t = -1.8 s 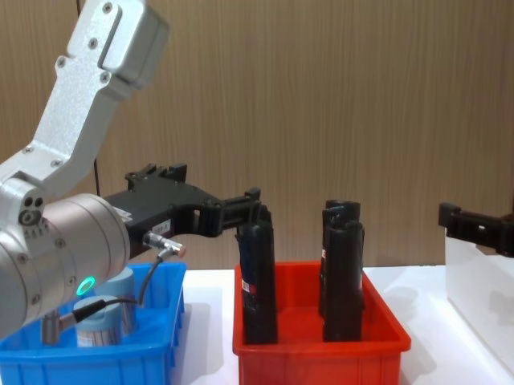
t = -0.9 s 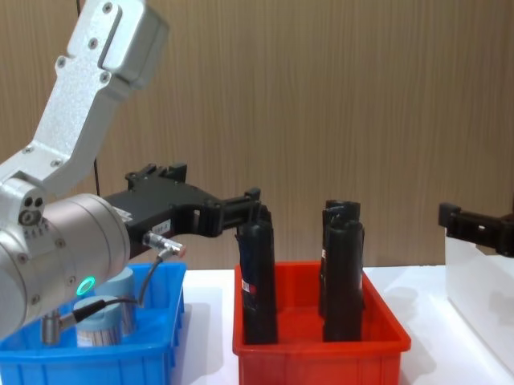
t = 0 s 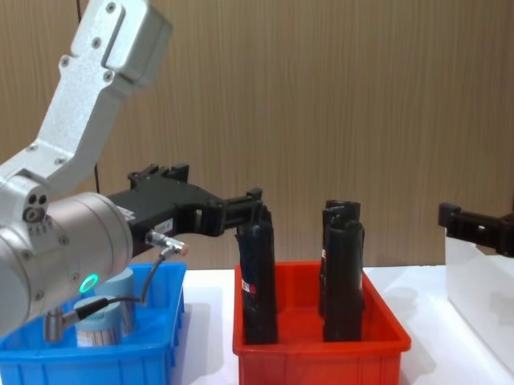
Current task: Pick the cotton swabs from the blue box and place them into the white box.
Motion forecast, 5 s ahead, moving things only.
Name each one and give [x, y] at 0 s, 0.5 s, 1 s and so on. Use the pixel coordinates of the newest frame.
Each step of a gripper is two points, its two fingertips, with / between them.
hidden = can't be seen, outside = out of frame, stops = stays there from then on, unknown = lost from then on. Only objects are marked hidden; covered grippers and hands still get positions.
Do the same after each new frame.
cotton swab jar with blue lid: [99, 332] [99, 332] [99, 332] [99, 332] [99, 332] [99, 332] [99, 332] [99, 332] [99, 332] [102, 332] [100, 321]
left gripper: [256, 199]/[183, 172] [262, 204]/[192, 180] [253, 211]/[182, 192] [214, 228]/[141, 215] [175, 249]/[102, 239] [144, 269]/[72, 261] [120, 286]/[49, 281] [127, 293]/[58, 288] [139, 300]/[71, 296] [142, 308]/[87, 304] [134, 303]/[90, 298]

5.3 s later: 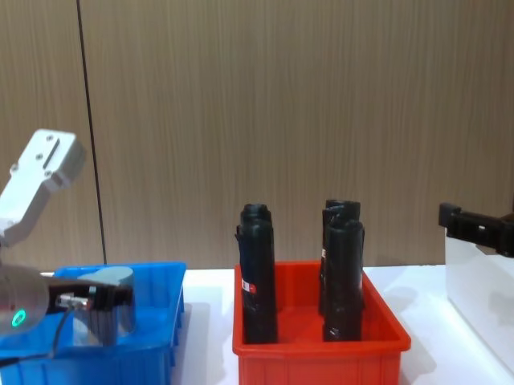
cotton swab jar with blue lid: [96, 311] [121, 258] [171, 202] [235, 161] [277, 147] [316, 143] [351, 137] [363, 135] [368, 134] stops
left gripper: [127, 294]/[86, 287] [151, 238]/[110, 230] [200, 181]/[161, 172] [264, 138]/[227, 131] [304, 119]/[268, 115] [340, 112]/[306, 112] [374, 106]/[341, 107] [388, 102]/[354, 104] [392, 101]/[358, 103] stops
right gripper: [445, 215]/[512, 201] [445, 215]/[512, 201] [445, 215]/[512, 201] [445, 215]/[512, 201] [445, 215]/[512, 201] [445, 215]/[512, 201] [444, 215]/[512, 201] [436, 216]/[508, 200] [415, 213]/[485, 190] [399, 203]/[466, 176] [380, 198]/[443, 171]

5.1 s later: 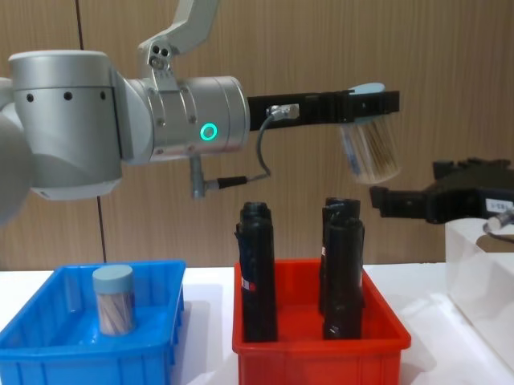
cotton swab jar with blue lid: [369, 134] [369, 134] [369, 134] [368, 134] [366, 133] [365, 132] [364, 131] [397, 158] [448, 176] hidden hidden
left gripper: [394, 101]/[360, 103] [394, 101]/[360, 103] [394, 101]/[360, 103] [394, 101]/[360, 103] [396, 101]/[354, 103] [400, 101]/[348, 104] [403, 101]/[341, 104] stops
right gripper: [376, 197]/[438, 171] [357, 192]/[417, 167] [347, 185]/[406, 161] [347, 180]/[389, 163] [347, 177]/[384, 162] [346, 175]/[381, 161] [345, 173]/[379, 160] [380, 198]/[415, 185] [430, 212]/[467, 200] outside outside

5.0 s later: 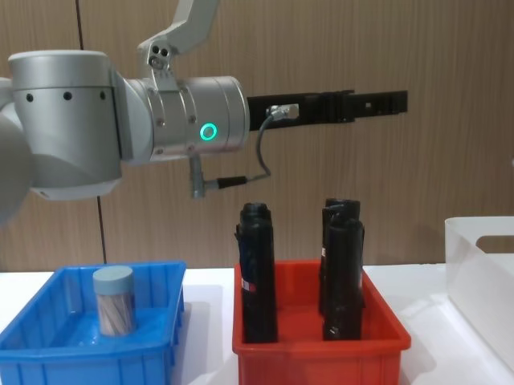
left gripper: [403, 101]/[341, 104] [403, 101]/[341, 104] [403, 101]/[341, 104] [403, 101]/[341, 104] [394, 111]/[332, 111] [354, 142]/[290, 133] [307, 179]/[241, 159] [269, 195]/[197, 169] [256, 199]/[182, 171] stops
right gripper: outside outside outside outside outside outside [477, 229]/[512, 218] [450, 218]/[512, 204] [445, 215]/[512, 201] [444, 216]/[512, 202] [431, 223]/[499, 208]

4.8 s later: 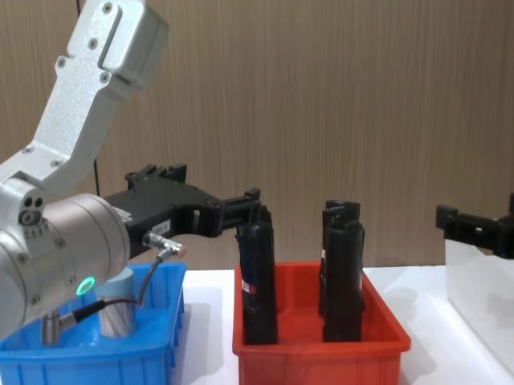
black garbage bag roll: [343, 288] [343, 288] [343, 288] [343, 288] [343, 288] [341, 287] [339, 287] [341, 287] [342, 287] [336, 287] [331, 285]
right gripper: [443, 217]/[512, 203] [414, 233]/[477, 216] [390, 237]/[442, 222] [373, 240]/[415, 230] [352, 244]/[382, 233] [338, 243]/[366, 231] [331, 242]/[358, 230] [332, 243]/[360, 231] [329, 242]/[359, 231] [319, 243]/[349, 232] [316, 242]/[341, 232]

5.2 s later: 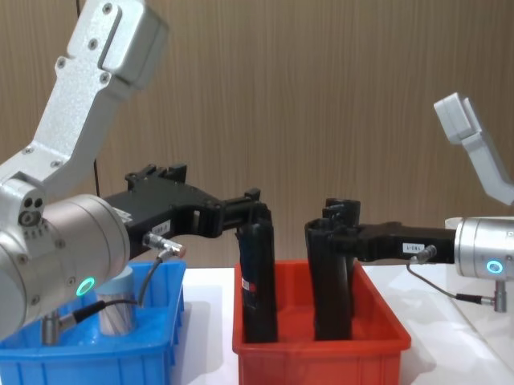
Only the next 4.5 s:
black garbage bag roll: [329, 285] [343, 239] [357, 193] [408, 150] hidden hidden hidden hidden hidden hidden
right gripper: [316, 242]/[337, 232] [336, 195]/[355, 185] [355, 148]/[372, 139] [407, 99]/[427, 91] outside outside outside outside outside outside

